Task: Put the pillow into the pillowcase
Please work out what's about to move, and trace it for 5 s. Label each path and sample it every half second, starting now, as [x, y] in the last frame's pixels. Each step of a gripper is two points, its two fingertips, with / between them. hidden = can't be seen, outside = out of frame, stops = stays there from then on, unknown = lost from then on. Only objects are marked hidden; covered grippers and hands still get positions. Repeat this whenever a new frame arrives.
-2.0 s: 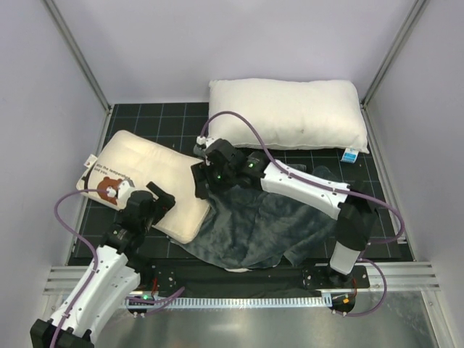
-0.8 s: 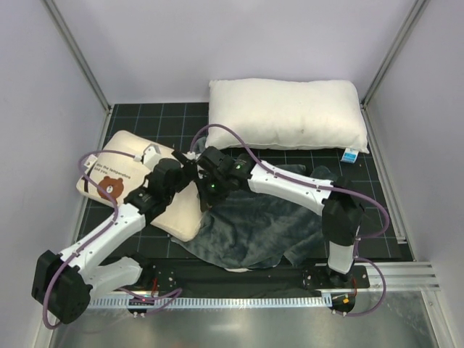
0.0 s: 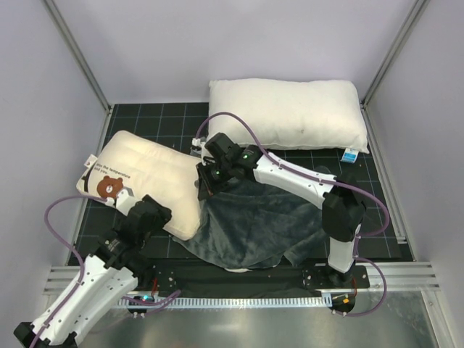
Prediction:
cream pillow with bear print: [148, 183] [149, 176] [150, 167] [153, 160] [162, 175] [169, 185] [170, 186] [170, 186] [170, 186] [170, 184] [165, 175]
grey and zebra-print pillowcase: [264, 215] [267, 214] [270, 212] [273, 210] [279, 208] [283, 207] [281, 207] [279, 204] stops
robot's left gripper: [157, 220]/[168, 209] [169, 213]/[171, 211] [183, 185]/[184, 184] [186, 174]/[187, 173] [195, 179]/[196, 178] [188, 198]/[200, 189] [159, 207]/[178, 191] [159, 215]/[179, 199] [135, 212]/[149, 195] [133, 212]/[148, 194] [168, 208]/[185, 200]
robot's right gripper: [200, 198]/[201, 198] [196, 200]/[196, 200] [192, 197]/[192, 197] [198, 197]/[199, 197] [202, 172]/[203, 172] [211, 180]/[215, 179] [208, 198]/[223, 190] [205, 227]/[221, 205] [203, 219]/[211, 194] [204, 205]/[204, 201] [206, 182]/[207, 180]

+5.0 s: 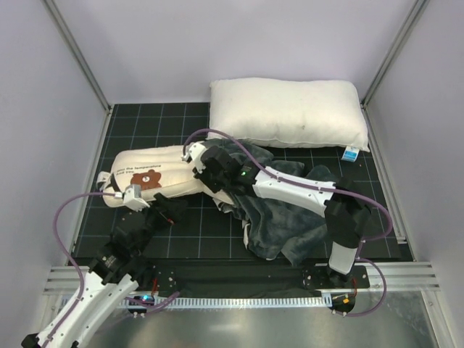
cream pillow with bear print: [165, 175] [165, 175] [165, 175] [164, 174] [163, 172] [163, 171] [160, 178] [157, 178] [159, 163] [169, 171] [165, 179]
grey and zebra-print pillowcase: [281, 202] [281, 202] [281, 202] [278, 203] [274, 205] [271, 206] [267, 209] [263, 211] [260, 213] [254, 219] [252, 219]
robot's left gripper: [168, 208]/[185, 200] [193, 215]/[206, 207] [208, 210]/[220, 202] [225, 195]/[226, 195] [198, 191]/[198, 191] [172, 195]/[172, 195] [171, 212]/[171, 212] [167, 210]/[167, 209] [160, 187]/[160, 187] [146, 186]/[147, 186] [153, 205]/[154, 205]
robot's right gripper: [206, 182]/[207, 180] [206, 182]/[207, 181] [206, 182]/[207, 181] [208, 180]/[210, 179] [211, 175]/[212, 174] [213, 191]/[217, 187] [191, 199]/[208, 179] [177, 210]/[185, 196] [193, 187]/[194, 187] [199, 216]/[203, 209] [204, 201]/[221, 187]

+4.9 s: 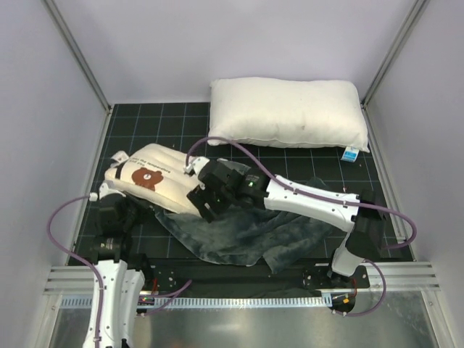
cream pillow with bear print: [165, 179] [168, 176] [172, 176] [173, 176] [181, 172] [189, 180] [191, 183] [191, 183] [201, 179] [218, 193] [226, 202]
grey and zebra-print pillowcase: [252, 219] [254, 221] [253, 219] [250, 217] [248, 214] [267, 217] [273, 216] [273, 216] [274, 210] [294, 195] [307, 194]
robot's left gripper: [153, 201]/[153, 201] [147, 215]/[156, 200] [116, 204]/[128, 181] [127, 195]/[140, 174] [151, 176]/[155, 169] [173, 197]/[183, 190] [154, 185]/[175, 171] [147, 187]/[165, 170] [158, 178]/[174, 165] [190, 195]/[203, 191] [187, 214]/[208, 209]
robot's right gripper: [203, 214]/[218, 198] [225, 193]/[247, 185] [230, 189]/[231, 189] [213, 173]/[214, 173] [203, 169]/[204, 169] [219, 178]/[223, 176] [235, 164]/[260, 158] [241, 170]/[260, 163] [251, 151]/[252, 151] [231, 161]/[232, 160] [266, 163]/[266, 163]

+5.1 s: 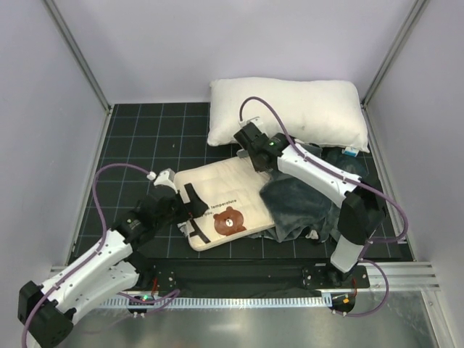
cream pillow with bear print: [227, 203] [225, 199] [223, 193] [206, 180] [207, 191] [208, 197] [207, 194] [210, 189] [251, 154] [258, 152] [259, 152]
grey and zebra-print pillowcase: [308, 194] [305, 193] [301, 193] [287, 199] [290, 201] [298, 199] [299, 197] stops
robot's left gripper: [185, 212]/[206, 205] [179, 207]/[196, 196] [204, 191]/[205, 191] [198, 166]/[198, 166] [198, 176]/[198, 176] [185, 191]/[186, 191] [182, 194]/[183, 193] [172, 189]/[188, 183] [175, 191]/[194, 182] [212, 203]/[233, 196] [234, 196]/[252, 189]
robot's right gripper: [265, 165]/[266, 164] [253, 160]/[254, 160] [244, 160]/[245, 160] [220, 157]/[221, 157] [206, 173]/[224, 167] [211, 221]/[224, 198] [183, 246]/[194, 216] [196, 212]/[197, 211] [261, 171]/[263, 171] [274, 171]/[275, 171] [276, 171]/[278, 171]

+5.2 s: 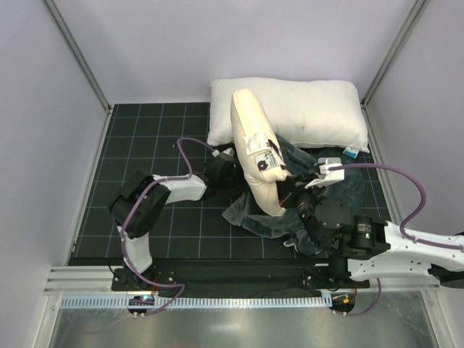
cream pillow with bear print: [260, 152] [261, 146] [265, 129] [239, 153] [232, 182] [223, 192] [215, 203] [211, 205] [209, 206] [211, 198] [217, 176]
grey and zebra-print pillowcase: [297, 194] [291, 196] [274, 201] [203, 207] [181, 217] [227, 229] [272, 242] [284, 245] [284, 245] [276, 251] [277, 233]
robot's left gripper: [244, 192]/[256, 188] [243, 181]/[243, 181] [232, 141]/[232, 141] [224, 104]/[224, 104] [230, 149]/[230, 149] [278, 119]/[279, 119] [213, 204]/[213, 204] [204, 204]/[205, 204] [200, 205]/[200, 205] [197, 202]/[198, 202] [210, 143]/[210, 143]
robot's right gripper: [277, 172]/[278, 172] [273, 174]/[275, 174] [277, 146]/[279, 145] [275, 142]/[277, 142] [229, 188]/[231, 187] [274, 123]/[276, 122] [195, 230]/[196, 226] [205, 227]/[220, 208] [248, 213]/[266, 209] [266, 215]/[267, 215] [271, 153]/[272, 153]

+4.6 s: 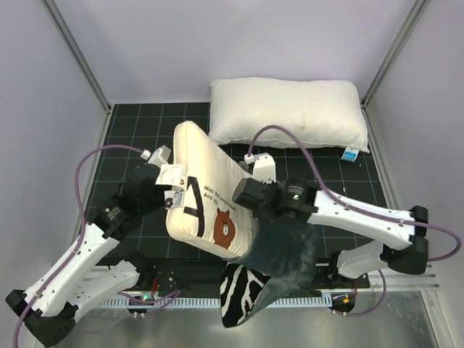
cream pillow with bear print: [212, 194] [220, 168] [228, 142] [243, 134] [259, 127] [244, 142] [263, 145] [251, 152] [288, 154] hidden hidden
grey and zebra-print pillowcase: [273, 254] [279, 225] [287, 196] [304, 187] [305, 181] [210, 175] [250, 149] [245, 153] [289, 157] [191, 148] [163, 141]
robot's left gripper: [202, 192]/[202, 192] [207, 119]/[207, 119] [221, 142]/[222, 141] [189, 110]/[189, 110] [217, 103]/[217, 103] [194, 129]/[194, 128] [192, 59]/[192, 59] [159, 96]/[159, 96] [255, 91]/[255, 91] [94, 70]/[94, 69] [201, 60]/[201, 60]
robot's right gripper: [259, 204]/[259, 204] [268, 153]/[268, 153] [283, 127]/[284, 127] [283, 122]/[284, 122] [298, 108]/[299, 108] [304, 97]/[305, 97] [306, 97]/[307, 97] [282, 73]/[283, 73] [356, 71]/[357, 71] [224, 62]/[225, 62] [254, 92]/[255, 92]

